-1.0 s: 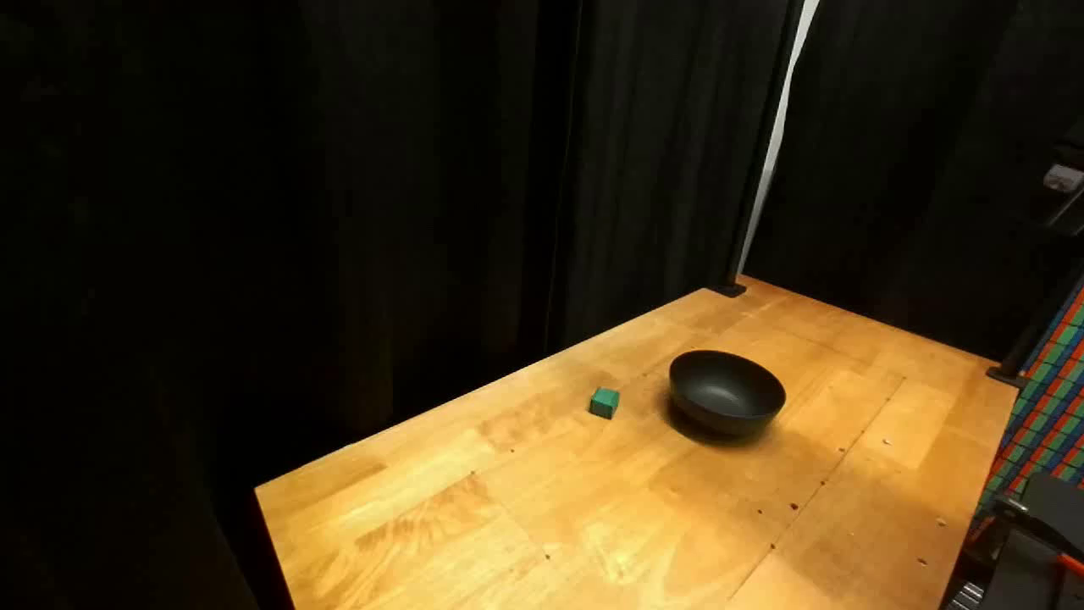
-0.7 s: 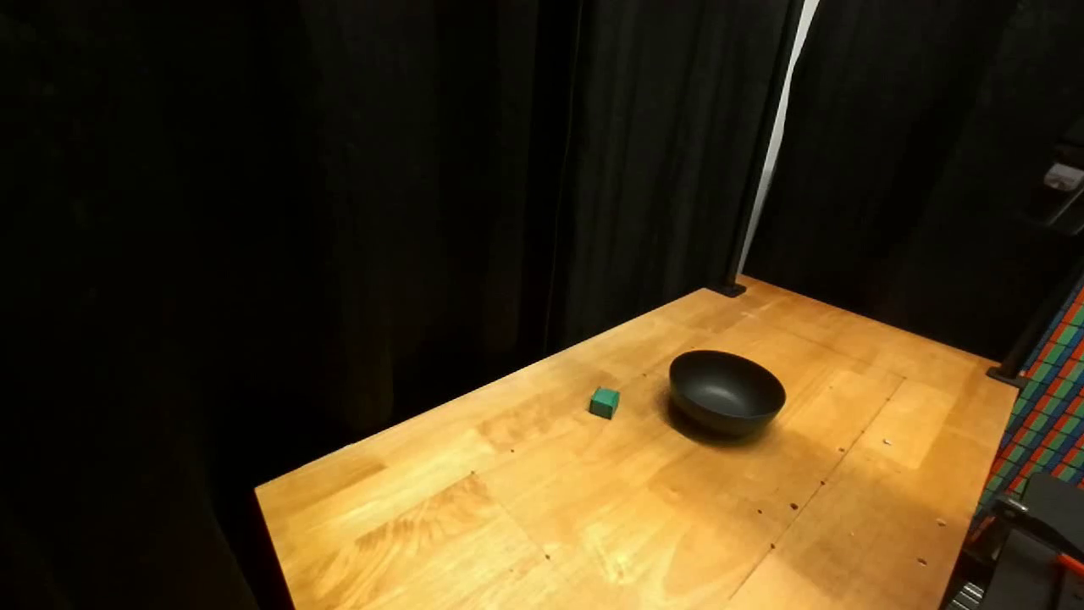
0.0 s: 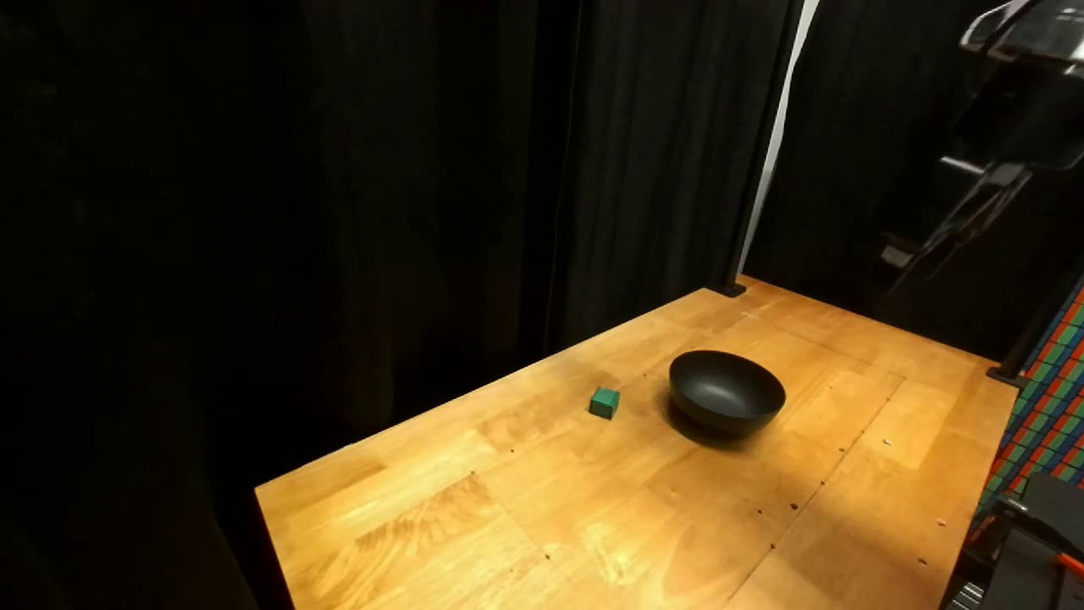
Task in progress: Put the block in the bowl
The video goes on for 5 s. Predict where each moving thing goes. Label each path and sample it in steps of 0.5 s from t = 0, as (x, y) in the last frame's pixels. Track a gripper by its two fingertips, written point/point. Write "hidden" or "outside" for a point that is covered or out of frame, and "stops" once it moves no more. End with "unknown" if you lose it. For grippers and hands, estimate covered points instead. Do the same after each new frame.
green block: (605, 403) (605, 403) (605, 403) (605, 403) (605, 403) (605, 403) (600, 398) (600, 398) (600, 398) (601, 397) (629, 352)
gripper: (916, 272)/(879, 285) (750, 345)/(706, 366) (645, 397)/(596, 418) (603, 402)/(555, 424) (607, 379)/(560, 398) (632, 372)/(587, 389) (635, 382)/(588, 397) (630, 400)/(584, 414) (626, 390)/(587, 403) (616, 395)/(593, 402) (637, 355)/(613, 360)

